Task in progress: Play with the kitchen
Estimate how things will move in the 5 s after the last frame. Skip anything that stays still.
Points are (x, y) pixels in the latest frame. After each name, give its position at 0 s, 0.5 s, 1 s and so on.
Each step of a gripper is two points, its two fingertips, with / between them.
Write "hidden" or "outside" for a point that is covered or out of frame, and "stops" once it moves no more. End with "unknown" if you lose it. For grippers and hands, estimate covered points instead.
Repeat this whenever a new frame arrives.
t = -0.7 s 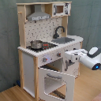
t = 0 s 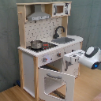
gripper: (64, 53)/(71, 50) (63, 54)/(69, 51) (61, 55)/(67, 52) (59, 55)/(65, 52) (56, 56)/(62, 53) (55, 56)/(61, 53) (58, 54)/(58, 54) stops

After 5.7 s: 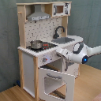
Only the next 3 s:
gripper: (58, 54)/(58, 54) (58, 54)/(58, 54) (58, 54)/(58, 54) (58, 54)/(58, 54) (58, 54)/(58, 55) (56, 51)/(58, 58) (58, 53)/(60, 60)

